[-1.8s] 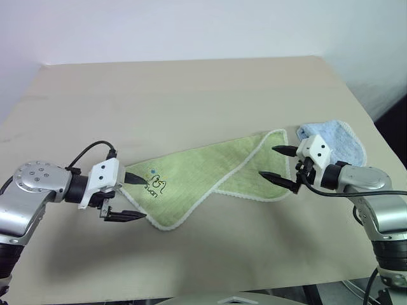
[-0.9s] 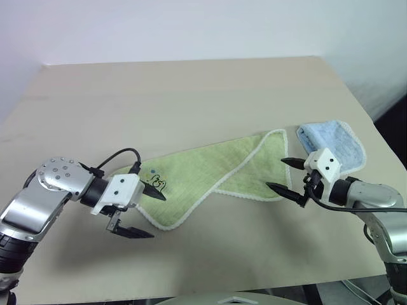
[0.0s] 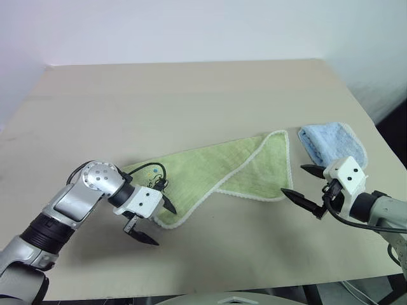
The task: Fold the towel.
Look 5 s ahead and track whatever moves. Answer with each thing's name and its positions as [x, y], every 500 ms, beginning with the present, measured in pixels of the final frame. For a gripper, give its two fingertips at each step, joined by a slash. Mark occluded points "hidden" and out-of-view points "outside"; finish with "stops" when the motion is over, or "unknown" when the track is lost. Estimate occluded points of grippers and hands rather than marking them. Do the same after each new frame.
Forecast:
green towel: [206, 173] [206, 173] [207, 172] [206, 170] [203, 169] [202, 167] [198, 160] [191, 116] [191, 125] [195, 157] [196, 163]
left gripper: [177, 213]/[160, 245] [173, 217]/[166, 231] [168, 211]/[168, 214] [162, 198]/[162, 202] [152, 200]/[152, 204] [150, 199]/[151, 203] [142, 123]/[142, 125] [113, 91]/[114, 94] [104, 119]/[105, 121] [104, 162]/[106, 165] [104, 164]/[106, 168]
right gripper: [300, 166]/[280, 189] [299, 159]/[278, 182] [295, 146]/[277, 171] [288, 127]/[275, 154] [280, 116]/[271, 142] [272, 125]/[275, 129] [281, 118]/[282, 122] [296, 101]/[296, 106] [292, 131]/[291, 137] [286, 178]/[284, 185] [291, 187]/[288, 193]

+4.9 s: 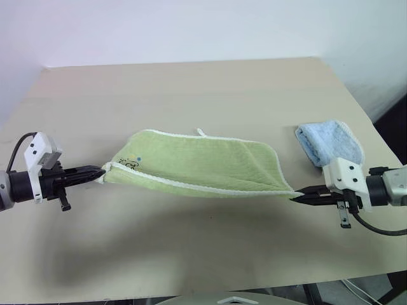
green towel: [196, 165] [196, 159] [197, 155] [200, 154] [202, 154] [202, 154] [202, 154] [202, 154] [202, 154] [213, 154] [230, 154]
left gripper: [104, 168]/[106, 172] [105, 149]/[108, 152] [106, 132]/[112, 137] [103, 122]/[117, 132] [100, 112]/[122, 128] [106, 112]/[128, 130] [135, 117]/[154, 137] [145, 122]/[162, 143] stops
right gripper: [293, 193]/[289, 199] [285, 163]/[282, 169] [281, 140]/[277, 148] [288, 129]/[280, 147] [295, 119]/[283, 146] [297, 138]/[281, 151] [278, 173]/[262, 164] [273, 184]/[260, 168] [272, 181]/[261, 161] [286, 170]/[278, 154] [310, 159]/[307, 152]

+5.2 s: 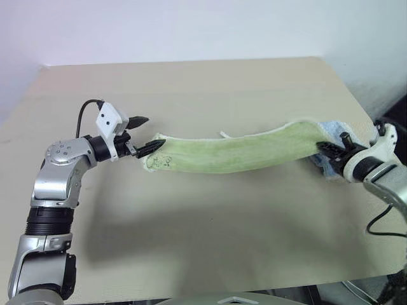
green towel: [237, 152] [222, 154] [207, 154] [207, 154] [204, 154] [203, 154] [203, 154] [207, 155] [207, 155] [207, 155] [193, 149]
left gripper: [149, 119]/[166, 140] [153, 115]/[170, 136] [154, 114]/[171, 135] [148, 115]/[167, 135] [123, 118]/[144, 129] [117, 160]/[136, 160] [134, 187]/[148, 170] [148, 171]/[158, 150] [153, 173]/[160, 155] [153, 168]/[159, 152] [137, 142]/[141, 133]
right gripper: [318, 148]/[316, 144] [267, 146]/[264, 143] [224, 158]/[221, 161] [230, 136]/[218, 150] [231, 145]/[226, 151] [229, 142]/[228, 144] [229, 130]/[228, 132] [235, 136]/[233, 138] [239, 136]/[237, 138] [239, 137]/[238, 138] [241, 140]/[240, 142]

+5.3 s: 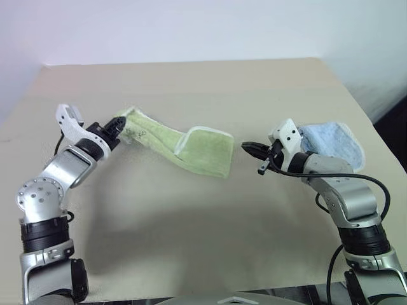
green towel: [181, 144] [196, 148] [200, 150] [199, 150] [198, 150] [198, 151] [198, 151] [198, 151] [198, 151] [201, 152] [204, 152]
left gripper: [123, 121]/[125, 118] [198, 135]/[200, 136] [219, 145]/[229, 154] [195, 125]/[210, 133] [179, 116]/[193, 123] [184, 135]/[191, 140] [188, 151]/[189, 153] [169, 139]/[180, 140] [159, 148]/[174, 143] [172, 162]/[187, 153] [189, 165]/[201, 159]
right gripper: [243, 144]/[241, 146] [253, 147]/[251, 149] [257, 147]/[256, 148] [253, 135]/[251, 137] [241, 132]/[240, 134] [222, 144]/[220, 146] [206, 154]/[204, 156] [220, 141]/[218, 143] [230, 132]/[229, 134] [233, 131]/[231, 133] [237, 133]/[235, 135]

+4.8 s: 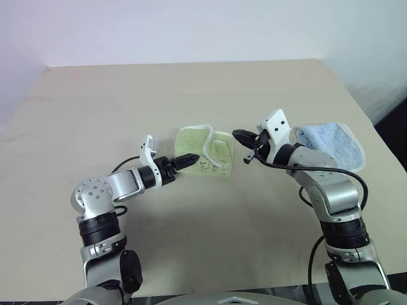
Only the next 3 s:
green towel: [203, 152] [205, 151] [186, 132] [61, 114] [67, 137] stops
left gripper: [183, 166]/[200, 156] [198, 165]/[202, 162] [173, 137]/[176, 133] [64, 124]/[65, 119] [77, 152]/[81, 144] [99, 164]/[111, 152] [157, 131]/[177, 141]
right gripper: [234, 131]/[232, 133] [240, 136]/[238, 139] [244, 139]/[242, 140] [244, 137]/[243, 139] [243, 136]/[242, 138] [249, 136]/[247, 139] [274, 142]/[272, 144]

